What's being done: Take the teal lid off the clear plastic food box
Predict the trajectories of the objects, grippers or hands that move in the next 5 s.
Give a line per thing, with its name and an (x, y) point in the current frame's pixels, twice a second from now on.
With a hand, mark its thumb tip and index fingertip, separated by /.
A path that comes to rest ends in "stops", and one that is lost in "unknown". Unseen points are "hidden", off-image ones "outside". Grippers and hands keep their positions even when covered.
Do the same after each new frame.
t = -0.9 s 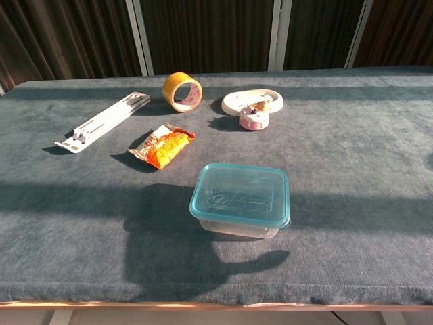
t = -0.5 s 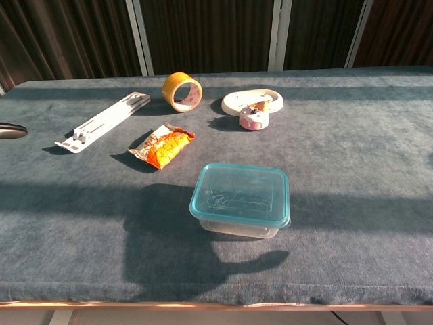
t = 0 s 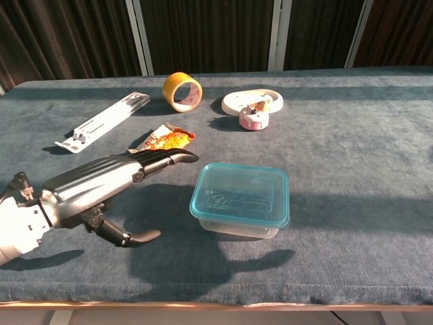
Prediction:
teal plastic lid: (242, 194) (245, 192) (253, 195) (263, 203) (267, 208) (265, 205) (264, 206) (265, 205) (266, 200) (269, 197) (269, 200)
clear plastic food box: (241, 202) (245, 200) (252, 203) (262, 212) (266, 216) (264, 214) (264, 215) (264, 214) (265, 211) (267, 210) (272, 214)
left robot hand: (161, 233)/(199, 158) (212, 225)/(245, 161) (220, 229)/(252, 164) (229, 238)/(263, 171) (232, 241)/(266, 175) (230, 240)/(265, 175) (231, 242)/(266, 178) (229, 243)/(265, 180) (228, 248)/(267, 187) (229, 248)/(269, 190) (232, 255)/(272, 196)
right robot hand: outside outside outside (371, 206)/(328, 149) (326, 247)/(291, 207) (305, 255)/(284, 229) (306, 247)/(290, 225) (306, 240)/(293, 218) (306, 228)/(295, 206) (309, 218)/(298, 197) (309, 205)/(299, 185)

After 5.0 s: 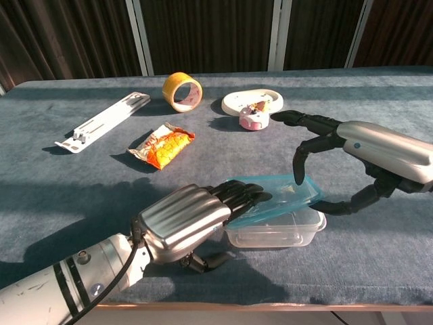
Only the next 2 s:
teal plastic lid: (269, 200) (267, 198) (268, 178) (328, 128) (367, 132)
clear plastic food box: (272, 214) (267, 213) (268, 209) (264, 212) (262, 213)
left robot hand: (232, 255)/(272, 196) (226, 254)/(270, 191) (227, 242)/(271, 172) (165, 174)/(194, 102) (96, 153)/(115, 87)
right robot hand: (309, 205)/(299, 185) (300, 209)/(300, 192) (292, 187)/(306, 179) (335, 134)/(352, 127) (360, 138)/(376, 133)

